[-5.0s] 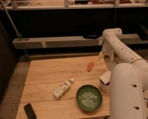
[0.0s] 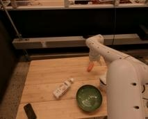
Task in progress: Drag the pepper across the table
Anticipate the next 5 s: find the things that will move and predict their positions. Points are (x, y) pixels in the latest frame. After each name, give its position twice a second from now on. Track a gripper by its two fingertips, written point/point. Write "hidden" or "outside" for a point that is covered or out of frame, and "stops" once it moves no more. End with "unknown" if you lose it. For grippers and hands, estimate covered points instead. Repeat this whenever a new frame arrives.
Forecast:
robot's right gripper: (99, 65)/(88, 66) (99, 65)/(87, 66) (98, 66)/(87, 67) (97, 63)/(85, 64) (96, 62)/(85, 62) (96, 62)/(85, 62) (95, 64)/(85, 64) (95, 66)/(85, 66) (92, 66)/(88, 66) (91, 66)/(87, 66) (90, 66)/(86, 66)

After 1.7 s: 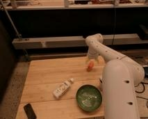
red pepper: (90, 67) (90, 67) (90, 67) (90, 67) (90, 67) (90, 67) (90, 67) (89, 67) (88, 67) (86, 68) (85, 68)
robot's right gripper: (97, 62)/(85, 63) (96, 61)/(85, 61) (96, 63)/(85, 63) (95, 65)/(85, 65) (94, 66)/(86, 66) (92, 66)/(88, 66) (91, 66)/(87, 66) (90, 66)/(86, 66) (90, 65)/(81, 66) (90, 64)/(80, 65) (87, 65)/(84, 65)

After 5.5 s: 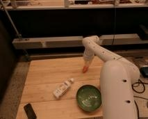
red pepper: (86, 68) (86, 68) (86, 68) (86, 68) (86, 68) (86, 68) (87, 68) (87, 68) (86, 68) (81, 68) (77, 67)
robot's right gripper: (87, 65)/(86, 65) (91, 65)/(82, 65) (93, 64)/(79, 65) (93, 64)/(80, 65) (93, 65)/(80, 65) (91, 66)/(81, 66) (87, 67)/(85, 67) (86, 67)/(86, 67) (85, 66)/(85, 66) (80, 65)/(79, 65) (76, 64)/(76, 64)

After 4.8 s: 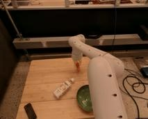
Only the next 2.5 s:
red pepper: (78, 67) (76, 67) (74, 67) (72, 69) (69, 70) (66, 71)
robot's right gripper: (77, 65)/(76, 65) (75, 64)/(74, 65) (73, 65)/(72, 65) (71, 66)/(70, 66) (67, 68)/(66, 68) (65, 69)/(64, 70)

